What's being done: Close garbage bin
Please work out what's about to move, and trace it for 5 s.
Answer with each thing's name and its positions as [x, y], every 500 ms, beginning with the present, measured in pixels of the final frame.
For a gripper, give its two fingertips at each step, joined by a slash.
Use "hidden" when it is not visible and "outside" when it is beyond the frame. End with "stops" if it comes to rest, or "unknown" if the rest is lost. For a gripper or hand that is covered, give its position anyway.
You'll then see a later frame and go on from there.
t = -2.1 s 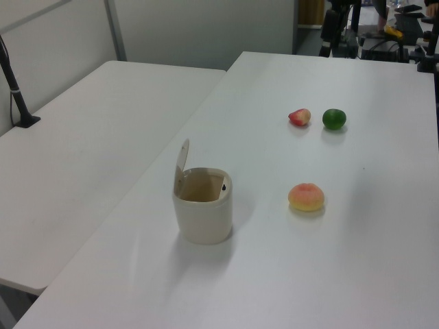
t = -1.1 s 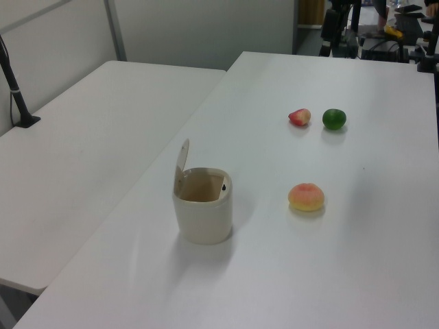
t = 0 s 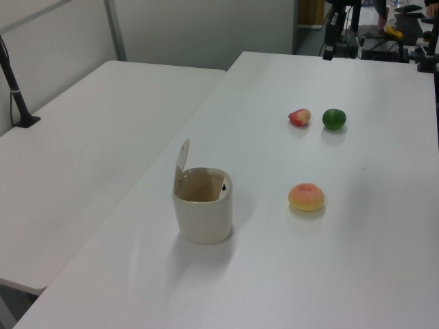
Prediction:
beige garbage bin lid: [182, 165] [182, 165] [182, 165] [182, 165] [182, 165] [182, 165] [182, 165] [182, 165] [184, 166] [191, 171] [197, 178]
gripper: [329, 57]/[328, 60] [329, 59]/[327, 61] [315, 68]/[315, 68] [277, 79]/[277, 79] [231, 92]/[231, 92] [197, 116]/[197, 117] [179, 131]/[178, 131] [173, 135]/[173, 135] [180, 144]/[180, 144] [196, 152]/[196, 152] [207, 166]/[207, 166]

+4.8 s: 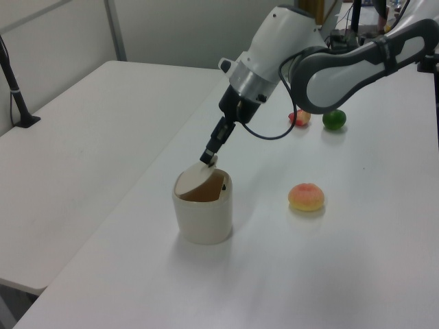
beige garbage bin lid: [195, 175] [200, 183] [201, 185] stops
gripper: [204, 160]/[204, 160] [212, 173]/[212, 173] [216, 178]/[216, 178] [216, 179]/[216, 179] [216, 181]/[216, 181] [217, 182]/[217, 182] [224, 165]/[224, 165] [259, 112]/[258, 113] [316, 63]/[308, 72] [344, 47]/[332, 57] [337, 36]/[325, 44]

